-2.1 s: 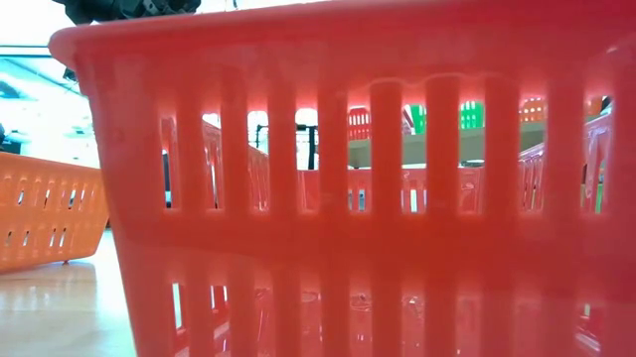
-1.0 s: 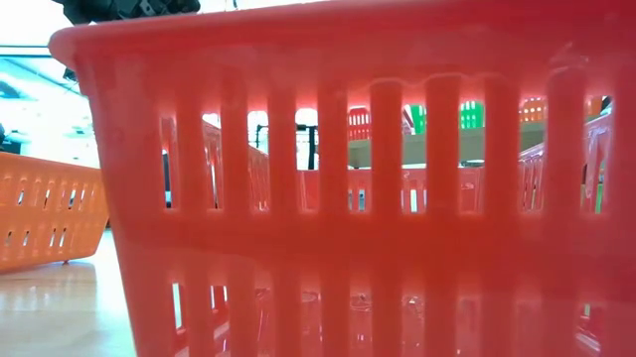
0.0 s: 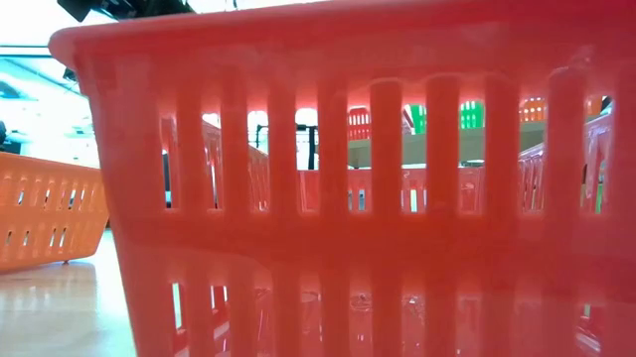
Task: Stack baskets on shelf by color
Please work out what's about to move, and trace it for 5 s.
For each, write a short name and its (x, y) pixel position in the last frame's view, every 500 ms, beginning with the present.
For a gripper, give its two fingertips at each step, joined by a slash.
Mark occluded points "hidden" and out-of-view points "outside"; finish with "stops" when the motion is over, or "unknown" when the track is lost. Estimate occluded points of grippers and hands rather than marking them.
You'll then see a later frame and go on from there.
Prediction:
red plastic basket: (370, 184) (370, 184) (370, 184) (370, 184) (349, 181) stops
orange plastic basket: hidden hidden hidden hidden (547, 94) (535, 47) (486, 19) (425, 7) (416, 7) (463, 16) (518, 33)

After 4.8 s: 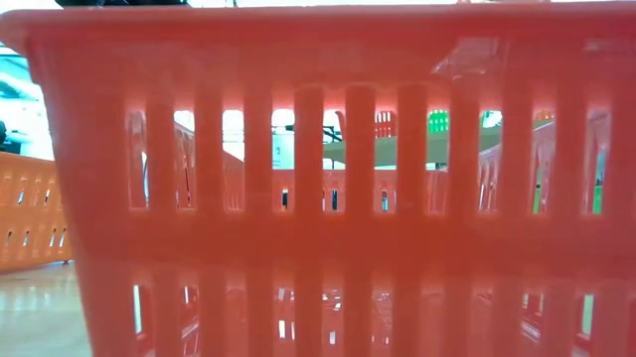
orange plastic basket: (502, 25) (542, 45) (552, 60) (554, 69) (555, 77) (556, 82) (557, 87) stops

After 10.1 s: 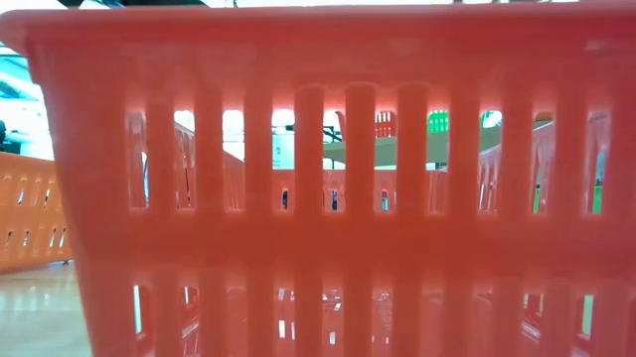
green plastic basket: (591, 203) (591, 203) (591, 203) (591, 203) (588, 201) (584, 199) (580, 196) (580, 197) (580, 198) (570, 198) (555, 180)

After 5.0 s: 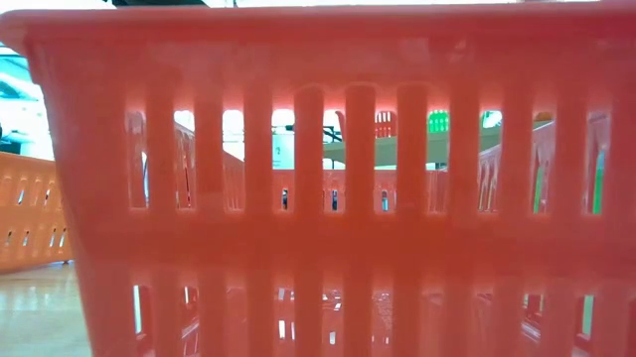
green plastic basket: (555, 180) (485, 48) hidden (437, 8) (449, 45) (454, 62) (456, 77) (458, 102) stops

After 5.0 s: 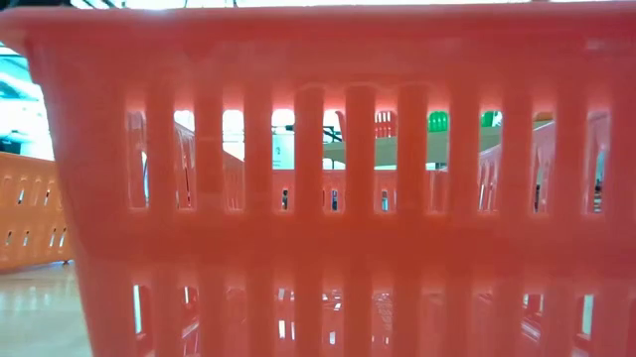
red plastic basket: (344, 180) (344, 180) (344, 180) (344, 180) (344, 180) (344, 180) (339, 162) (327, 114) (314, 67) (330, 23) (342, 4)
left gripper: outside outside outside outside outside outside outside outside (265, 65)/(269, 58) (294, 26)/(298, 21) outside
right gripper: outside outside outside outside outside outside outside outside outside (514, 43)/(522, 46) (451, 27)/(459, 31)

